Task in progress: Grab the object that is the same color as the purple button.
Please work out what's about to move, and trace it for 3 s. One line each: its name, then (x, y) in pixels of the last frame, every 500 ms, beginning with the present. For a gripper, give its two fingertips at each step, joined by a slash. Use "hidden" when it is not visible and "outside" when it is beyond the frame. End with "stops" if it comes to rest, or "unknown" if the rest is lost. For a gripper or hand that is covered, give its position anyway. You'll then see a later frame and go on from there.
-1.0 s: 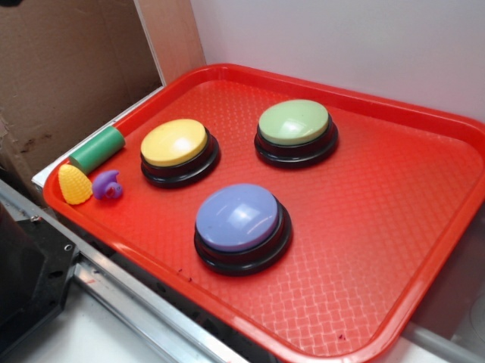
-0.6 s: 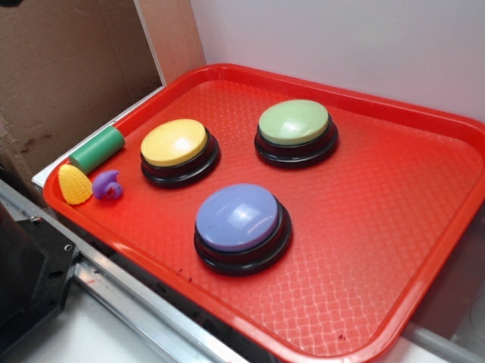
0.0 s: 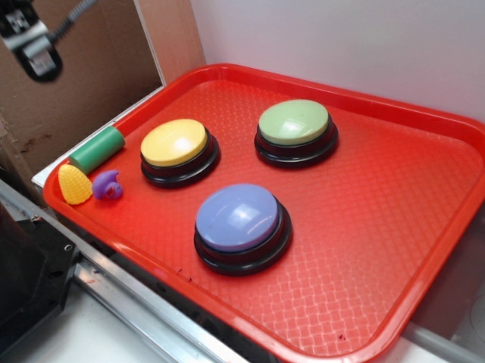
purple toy duck: (107, 185) (107, 185) (107, 185) (107, 185) (102, 187) (94, 127) (90, 91)
robot's right gripper: (48, 51)/(64, 72) (76, 109)/(97, 140) (100, 149)/(119, 182) (110, 174)/(129, 208) (111, 177)/(126, 201) (109, 136)/(125, 149) (112, 64)/(134, 68)

